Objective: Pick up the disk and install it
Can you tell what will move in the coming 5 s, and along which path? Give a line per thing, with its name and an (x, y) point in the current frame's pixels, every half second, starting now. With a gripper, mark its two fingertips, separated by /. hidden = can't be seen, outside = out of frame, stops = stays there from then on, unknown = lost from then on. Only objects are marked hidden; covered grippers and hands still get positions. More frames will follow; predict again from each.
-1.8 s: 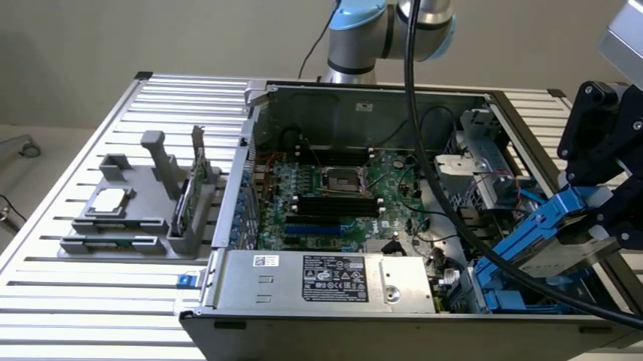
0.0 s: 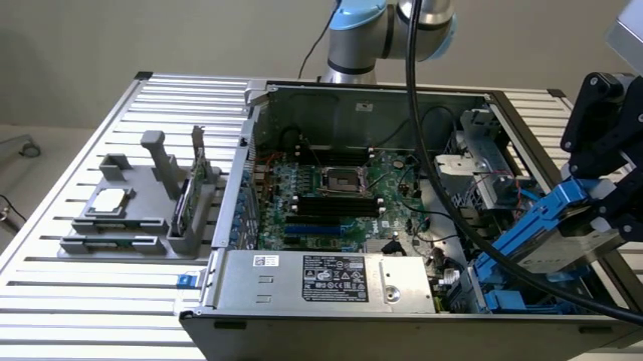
hard disk in blue caddy: (545, 240) (550, 232) (556, 224) (562, 217) (571, 208) (578, 204) (581, 208) (581, 214) (576, 221) (566, 229) (559, 237)
gripper: (555, 209)/(569, 233) (556, 209)/(570, 233) (560, 205)/(574, 229) (573, 191)/(589, 216) (586, 178)/(602, 204) (594, 176)/(612, 202) (597, 181)/(616, 207) (600, 186)/(619, 213) (591, 194)/(609, 221) (581, 201)/(598, 228) (575, 209)/(592, 235)

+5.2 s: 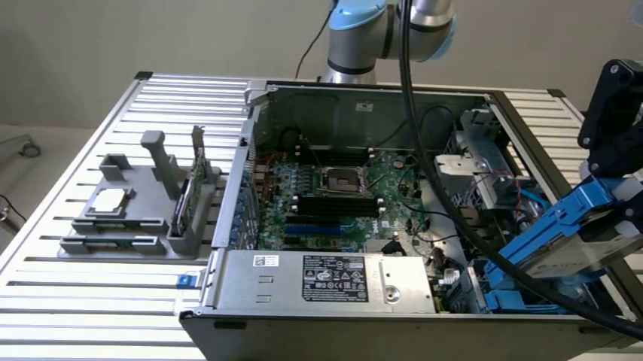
hard disk in blue caddy: (557, 240) (553, 245) (552, 248) (552, 249) (550, 248) (549, 246) (547, 245) (545, 245) stops
gripper: (573, 212)/(589, 238) (568, 218)/(583, 244) (566, 220)/(580, 246) (566, 219)/(580, 245) (564, 217)/(578, 243) (564, 216)/(578, 242) (563, 214)/(576, 239) (562, 214)/(575, 240) (560, 214)/(573, 239) (557, 214)/(570, 239) (555, 216)/(567, 241)

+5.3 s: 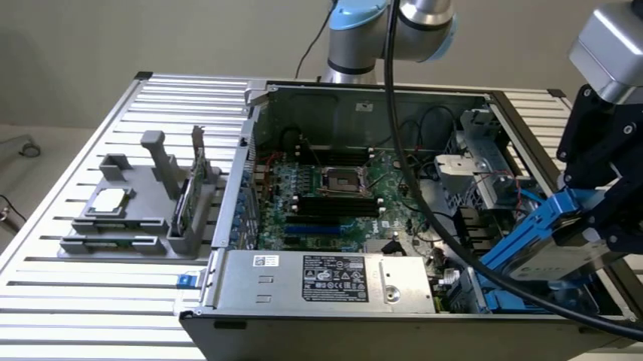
hard disk in blue caddy: (540, 248) (538, 250) (536, 253) (532, 261) (525, 274) (518, 287) stops
gripper: (553, 218)/(565, 243) (550, 222)/(561, 246) (548, 225)/(559, 249) (545, 227)/(556, 251) (540, 221)/(559, 261) (538, 220)/(558, 265) (536, 222)/(556, 267) (534, 234)/(548, 266) (536, 249)/(540, 259) (535, 256)/(536, 257) (534, 258)/(534, 258)

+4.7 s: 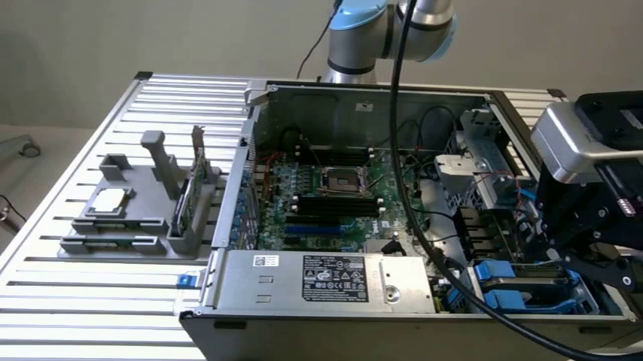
gripper: (535, 257)/(535, 257) (533, 259)/(533, 259) (531, 260)/(532, 261) (529, 263)/(529, 263) (527, 265)/(527, 266) (525, 269)/(526, 269) (523, 272)/(523, 273) (527, 269)/(528, 269) (539, 259)/(539, 260) (551, 248)/(551, 249) (562, 238)/(563, 238)

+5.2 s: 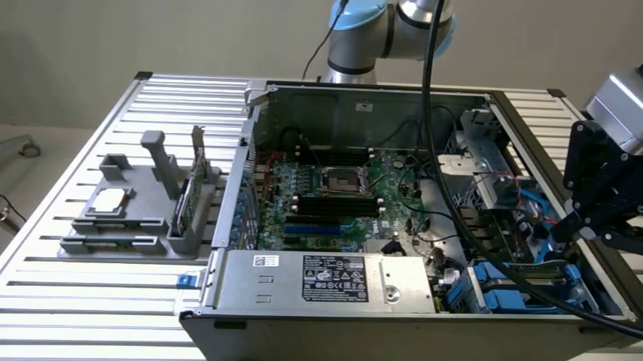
gripper: (562, 238)/(562, 238) (562, 238)/(562, 238) (562, 238)/(562, 238) (562, 239)/(563, 239) (564, 239)/(564, 239) (566, 239)/(566, 240) (567, 239)/(568, 240) (569, 239)/(570, 240) (571, 240)/(571, 241) stops

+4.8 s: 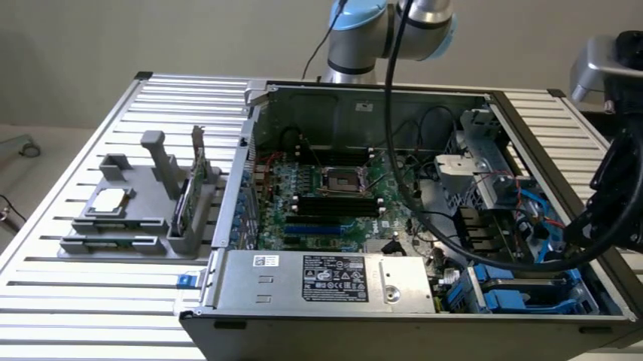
gripper: (574, 241)/(574, 242) (577, 242)/(576, 242) (578, 243)/(578, 243) (579, 244)/(579, 244) (581, 245)/(581, 245) (583, 246)/(583, 246) (585, 247)/(585, 248) (586, 249)/(586, 249) (586, 251)/(586, 251) stops

